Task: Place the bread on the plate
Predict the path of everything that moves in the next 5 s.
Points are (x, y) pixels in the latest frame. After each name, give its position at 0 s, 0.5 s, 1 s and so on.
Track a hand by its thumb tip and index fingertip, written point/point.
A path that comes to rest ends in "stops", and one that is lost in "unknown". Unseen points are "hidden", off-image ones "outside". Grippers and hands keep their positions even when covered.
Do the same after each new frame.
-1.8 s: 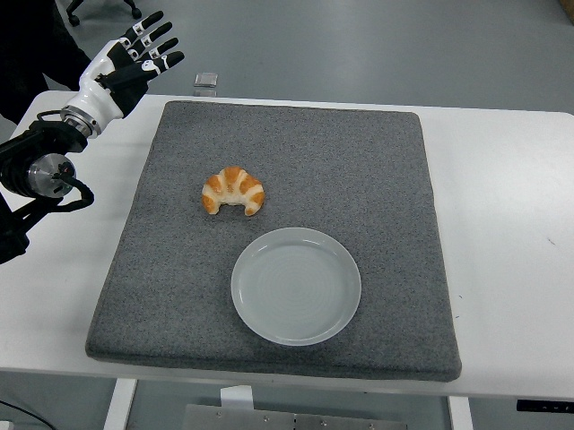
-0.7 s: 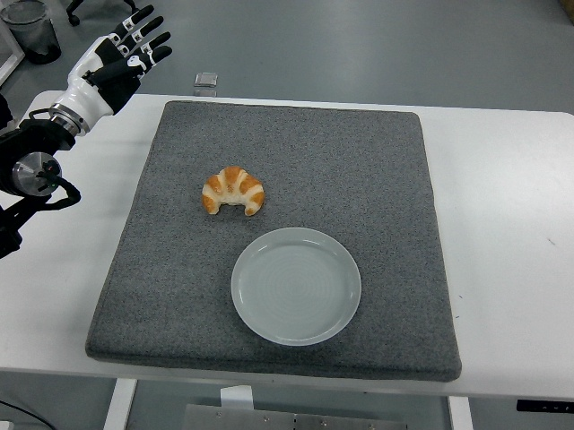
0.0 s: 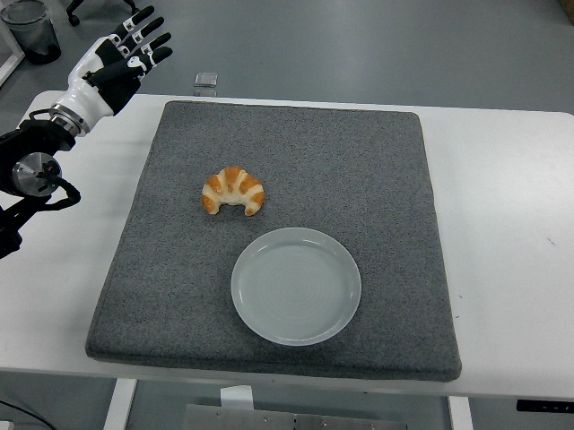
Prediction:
black and white robot hand: (171, 50)/(152, 8) (193, 44)/(178, 4) (242, 56)/(246, 9) (223, 133)/(260, 73) (224, 178)/(260, 122) (228, 204)/(262, 152) (235, 209)/(265, 157) (238, 212)/(266, 160) (237, 212)/(265, 160) (242, 209)/(266, 165) (245, 205)/(263, 179)

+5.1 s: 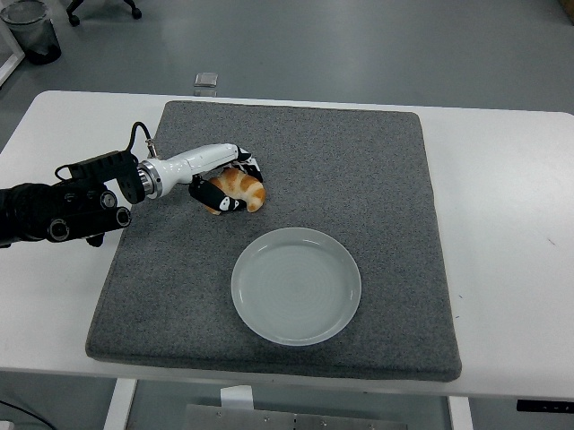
croissant: (234, 189) (227, 163) (206, 92) (227, 42) (294, 61) (339, 150) (337, 236) (316, 271) (304, 279) (298, 283) (295, 284)
black and white robot hand: (245, 204)/(262, 181) (238, 178)/(254, 154) (218, 110)/(237, 83) (239, 64)/(265, 34) (304, 86)/(337, 56) (347, 173)/(383, 152) (341, 255)/(377, 240) (318, 289)/(351, 276) (307, 297)/(338, 284) (301, 300)/(331, 286) (298, 301)/(328, 287)

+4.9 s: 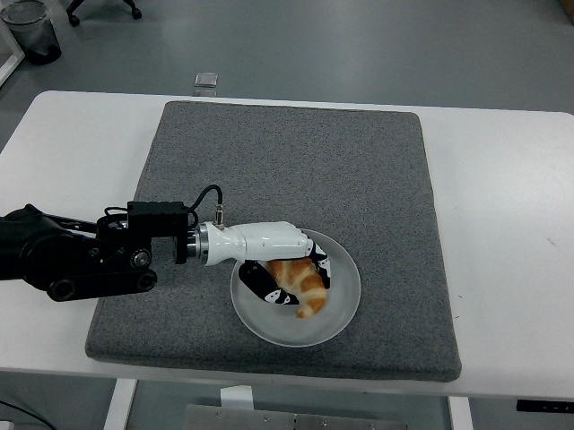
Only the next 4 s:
croissant: (295, 285) (294, 282) (292, 278) (295, 275) stops
black and white robot hand: (298, 301)/(328, 288) (297, 299)/(326, 285) (295, 295)/(324, 279) (294, 292)/(335, 266) (286, 297)/(339, 254) (283, 284)/(338, 229) (288, 195)/(335, 115) (230, 31)/(236, 17) (167, 0)/(144, 0)

